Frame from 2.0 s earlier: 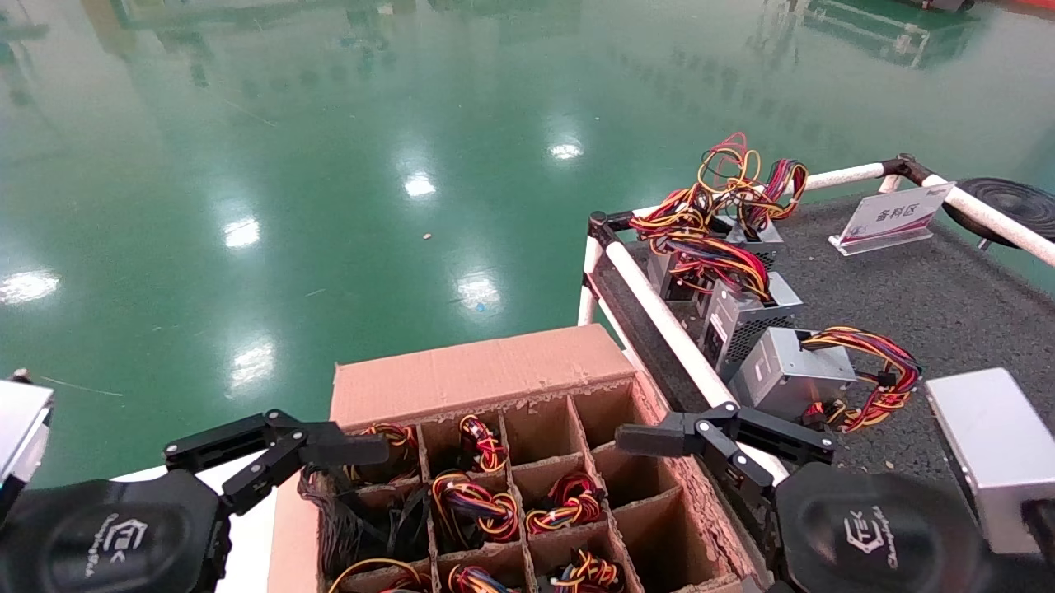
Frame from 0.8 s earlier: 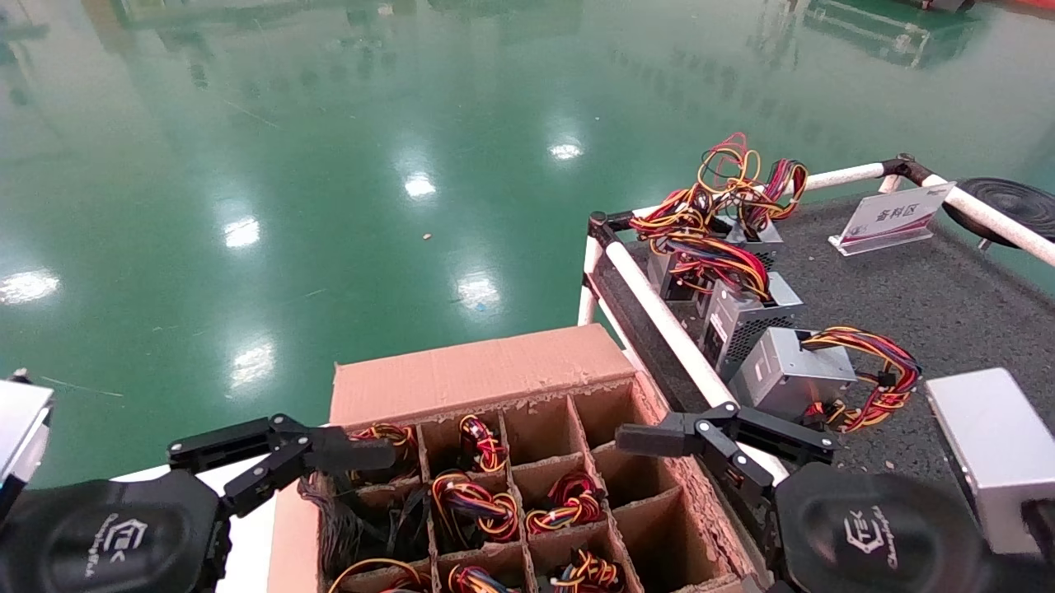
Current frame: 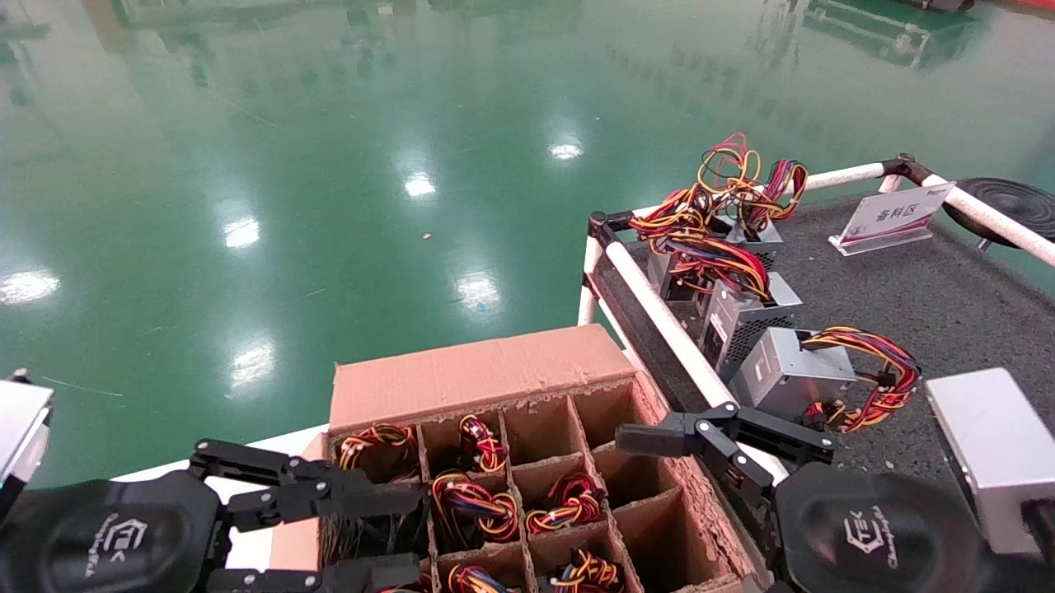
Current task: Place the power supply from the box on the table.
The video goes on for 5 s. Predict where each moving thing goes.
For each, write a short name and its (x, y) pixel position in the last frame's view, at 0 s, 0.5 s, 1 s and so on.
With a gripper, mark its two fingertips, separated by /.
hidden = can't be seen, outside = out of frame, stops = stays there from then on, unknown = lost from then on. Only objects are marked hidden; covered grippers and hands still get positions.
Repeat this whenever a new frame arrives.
grey power supply with coloured cables: (559, 525) (559, 525) (559, 525) (559, 525) (559, 525) (559, 525) (559, 525) (559, 525) (558, 525) (556, 512) (549, 438)
left gripper: (420, 499)/(419, 568) (419, 516)/(419, 548) (420, 518)/(420, 544) (416, 493)/(412, 577) (404, 466)/(394, 591) (391, 451)/(381, 591) stops
right gripper: (617, 438)/(626, 591) (617, 438)/(626, 591) (613, 449)/(624, 591) (640, 475)/(638, 591) (637, 464)/(621, 573) (603, 445)/(591, 551) (579, 454)/(574, 539) (562, 476)/(560, 530) (549, 493)/(549, 519) (540, 454)/(540, 473) (535, 300)/(534, 320)

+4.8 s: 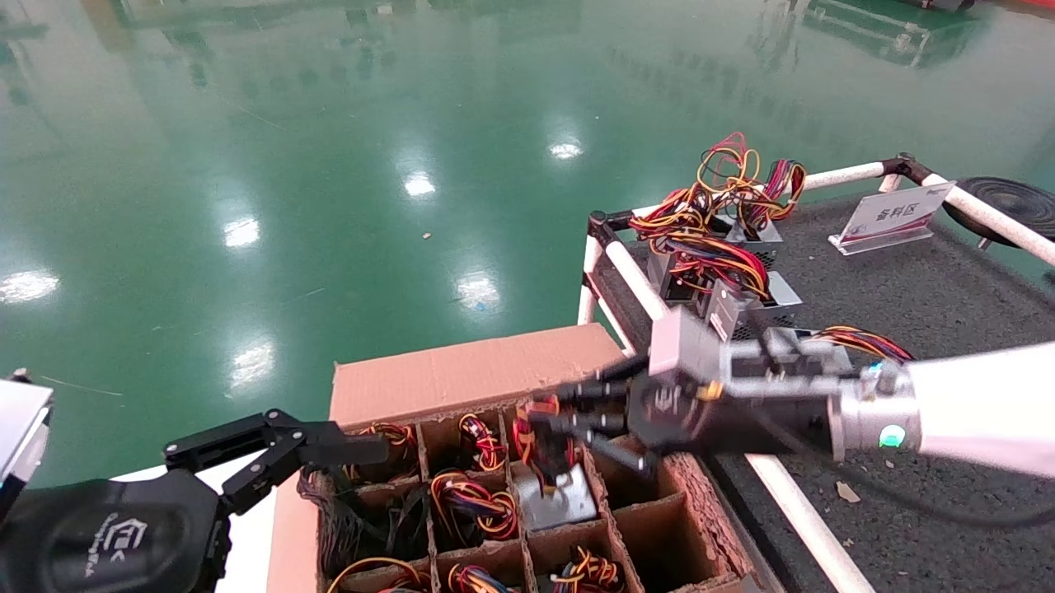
grey power supply with coloured cables: (554, 497) (542, 349) (652, 205) (737, 96) (887, 110) (874, 150) (861, 189) (850, 220) (845, 214) (841, 208) (802, 230)
right gripper: (529, 397)/(529, 418) (544, 155)/(542, 173) (662, 58)/(662, 65) (798, 0)/(798, 0) (973, 0)/(969, 0) (957, 31)/(952, 35) (941, 62)/(935, 71) (929, 83)/(922, 95) (932, 60)/(925, 73) (935, 38)/(928, 51) (872, 88)/(865, 100)

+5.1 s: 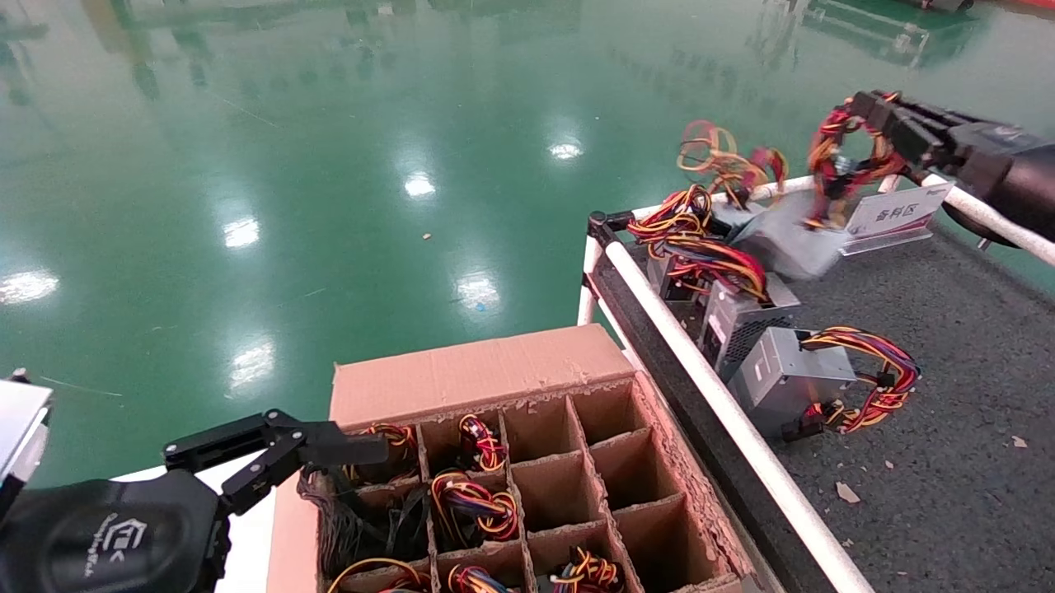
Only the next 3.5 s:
grey power supply with coloured cables: (793, 234) (788, 259) (789, 262) (795, 260) (798, 275) (798, 287) (795, 295) (790, 310)
right gripper: (857, 99)/(851, 110) (821, 150)/(816, 161) (833, 150)/(828, 161) (849, 143)/(844, 155) (851, 160)/(846, 172) (850, 177)/(844, 190) (847, 179)/(861, 189) (837, 181)/(885, 184)

